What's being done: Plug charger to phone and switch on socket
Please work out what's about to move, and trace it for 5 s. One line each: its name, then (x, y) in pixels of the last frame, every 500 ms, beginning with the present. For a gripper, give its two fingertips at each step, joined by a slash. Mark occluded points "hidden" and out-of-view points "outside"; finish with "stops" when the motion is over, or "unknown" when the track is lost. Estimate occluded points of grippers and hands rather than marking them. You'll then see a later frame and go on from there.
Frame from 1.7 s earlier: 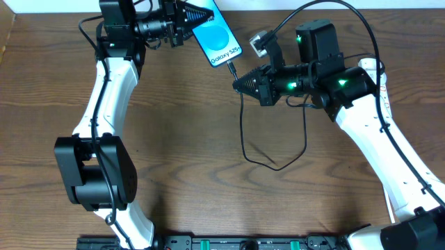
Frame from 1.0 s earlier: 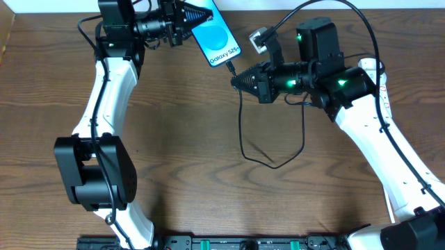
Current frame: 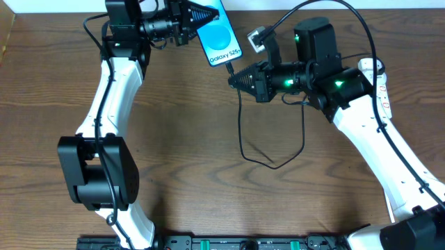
blue-screen Galaxy phone: (218, 32) (220, 29) (222, 27) (221, 31) (218, 54) (221, 90) (227, 103) (230, 108) (229, 112) (228, 113) (226, 114)
black charging cable: (303, 125) (303, 125) (303, 124) (302, 125) (305, 133) (312, 145) (317, 150) (320, 151) stops
robot's left gripper: (219, 15)/(219, 14) (225, 15)/(225, 15) (224, 11)/(224, 11) (225, 16)/(225, 16) (224, 40)/(224, 39) (226, 88)/(227, 88) (234, 98)/(235, 98) (235, 98)/(236, 98) (234, 106)/(235, 106) (230, 108)/(234, 107) (225, 109)/(235, 105)
robot's right gripper: (231, 80)/(231, 80) (230, 78)/(230, 78) (234, 72)/(234, 72) (231, 75)/(239, 75) (254, 66)/(271, 64) (270, 71)/(291, 70) (274, 77)/(296, 77) (276, 80)/(299, 81) (278, 80)/(302, 81) stops

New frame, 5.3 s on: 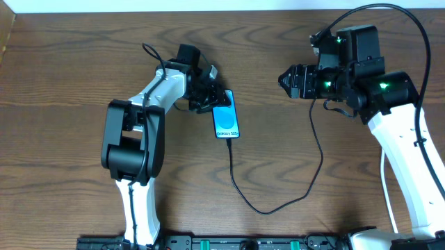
robot's left gripper: (217, 109)/(229, 105) (195, 108)/(209, 106) (158, 71)/(178, 68) (141, 67)/(177, 61) stops
robot's right gripper: (280, 79)/(304, 80) (281, 80)/(305, 80) (320, 71)/(320, 71) (393, 72)/(393, 72) (400, 82)/(400, 82) (395, 83)/(395, 83) (393, 83)/(393, 83) (389, 85)/(389, 85) (386, 83)/(386, 83) stops

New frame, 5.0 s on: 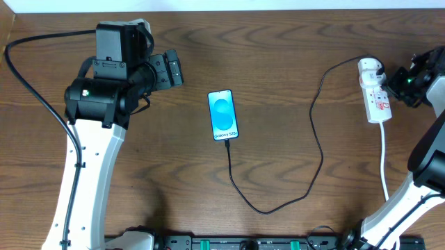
robot's right gripper: (384, 84)/(384, 84) (376, 87)/(376, 87) (383, 86)/(383, 86) (390, 79)/(390, 79) (386, 84)/(386, 84) (385, 84)/(385, 84) (385, 84)/(385, 84) (384, 85)/(384, 85) (384, 85)/(384, 85) (383, 86)/(383, 86) (411, 78)/(411, 78)

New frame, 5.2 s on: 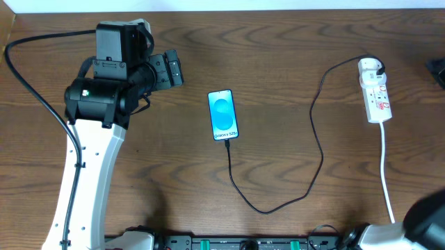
robot's right gripper: (432, 60)/(433, 61) (358, 91)/(377, 88) (343, 145)/(380, 150) (353, 142)/(397, 143) (340, 134)/(384, 127) (334, 141)/(376, 135) (326, 142)/(365, 135) (330, 140)/(370, 136) stops

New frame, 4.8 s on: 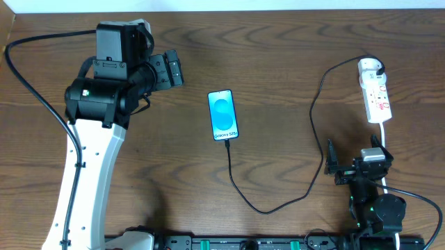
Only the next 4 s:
robot's left gripper: (141, 68)/(178, 62) (131, 73)/(170, 68) (122, 106)/(159, 101) (125, 130)/(160, 127) (127, 137)/(162, 135) (129, 141)/(165, 141) stops

